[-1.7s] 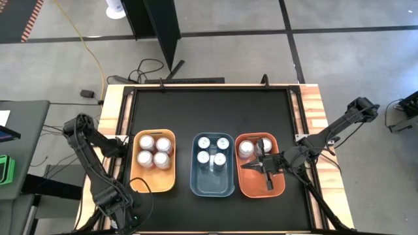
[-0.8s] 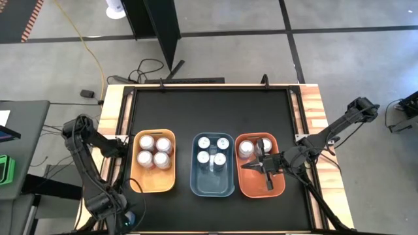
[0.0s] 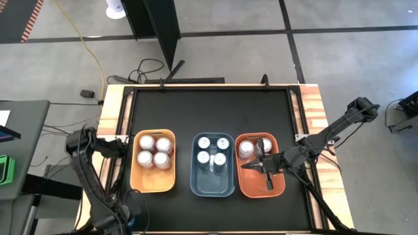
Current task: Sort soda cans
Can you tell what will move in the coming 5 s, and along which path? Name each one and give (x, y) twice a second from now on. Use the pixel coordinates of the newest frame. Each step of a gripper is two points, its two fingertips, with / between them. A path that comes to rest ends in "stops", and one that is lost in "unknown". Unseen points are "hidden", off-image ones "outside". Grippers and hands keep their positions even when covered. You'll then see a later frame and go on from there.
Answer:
blue and silver soda can: (129, 220) (131, 217) (139, 211) (177, 186) (212, 166) (235, 164) (246, 164) stops
robot's left gripper: (114, 212)/(120, 228) (117, 212)/(120, 226) (120, 212)/(125, 227) (150, 197)/(155, 211) (203, 156)/(207, 170) (233, 156)/(234, 169) (241, 155)/(243, 168) (239, 155)/(242, 168) stops
robot's right gripper: (241, 168)/(241, 167) (241, 168)/(241, 167) (242, 169)/(242, 169) (248, 176)/(248, 176) (270, 180)/(270, 180) (277, 176)/(277, 175) (278, 177)/(278, 177) (263, 172)/(263, 168) (249, 182)/(253, 162) (237, 172)/(242, 155) (235, 169)/(240, 152)

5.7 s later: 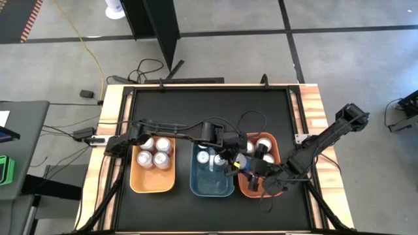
robot's left gripper: (237, 158)/(239, 171) (247, 162)/(245, 178) (246, 156)/(244, 173) (246, 154)/(242, 172) (245, 149)/(243, 167) (246, 154)/(244, 171) (247, 156)/(245, 172) (250, 160)/(249, 175) (249, 160)/(248, 174) (249, 163)/(246, 176) (247, 159)/(245, 173)
robot's right gripper: (236, 169)/(240, 156) (238, 172)/(241, 160) (242, 174)/(245, 162) (250, 171)/(256, 160) (246, 171)/(253, 161) (244, 171)/(251, 161) (244, 171)/(251, 161) (243, 171)/(249, 161) (243, 171)/(249, 161) (240, 176)/(249, 161) (245, 191)/(253, 173)

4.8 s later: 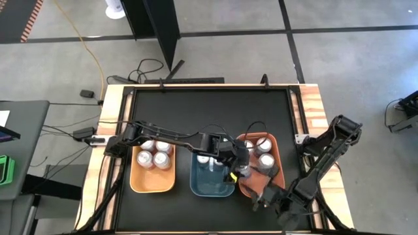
robot's left gripper: (247, 162)/(244, 176) (248, 159)/(245, 173) (248, 159)/(246, 173) (248, 156)/(246, 172) (247, 155)/(247, 171) (246, 153)/(246, 170) (235, 143)/(235, 161) (183, 144)/(184, 144) (151, 161)/(151, 161) (126, 166)/(126, 166) (128, 156)/(128, 156)
robot's right gripper: (240, 183)/(249, 166) (257, 200)/(262, 179) (263, 204)/(268, 182) (263, 204)/(268, 182) (263, 204)/(268, 182) (263, 204)/(268, 182) (264, 204)/(268, 183) (265, 203)/(269, 186) (265, 202)/(268, 185) (259, 187)/(259, 186) (257, 183)/(257, 183)

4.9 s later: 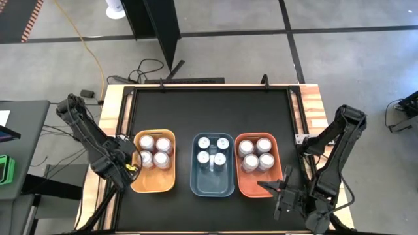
yellow plastic bin: (153, 161) (153, 161) (160, 166) (167, 168) (168, 168) (172, 168) (175, 168) stops
robot's left gripper: (126, 157)/(126, 157) (136, 154)/(136, 154) (145, 155)/(145, 155) (150, 159)/(150, 159) (150, 171)/(150, 171) (157, 173)/(157, 173) (160, 166)/(160, 166) (162, 161)/(162, 161) (164, 153)/(164, 153) (162, 144)/(162, 144) (161, 138)/(161, 138)
robot's right gripper: (257, 183)/(257, 183) (257, 183)/(257, 183) (257, 183)/(257, 183) (257, 184)/(257, 183) (256, 182)/(256, 182) (256, 173)/(256, 173) (259, 169)/(259, 169) (259, 169)/(259, 169) (250, 178)/(250, 178) (251, 147)/(251, 147) (265, 137)/(265, 137)

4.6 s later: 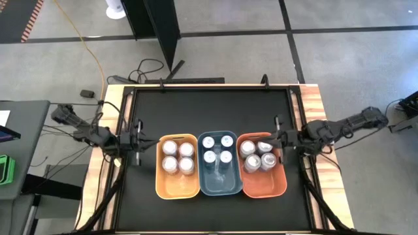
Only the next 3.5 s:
robot's right gripper: (257, 141)/(257, 141) (265, 136)/(265, 136) (263, 139)/(263, 139) (262, 137)/(262, 137) (262, 134)/(262, 133) stops

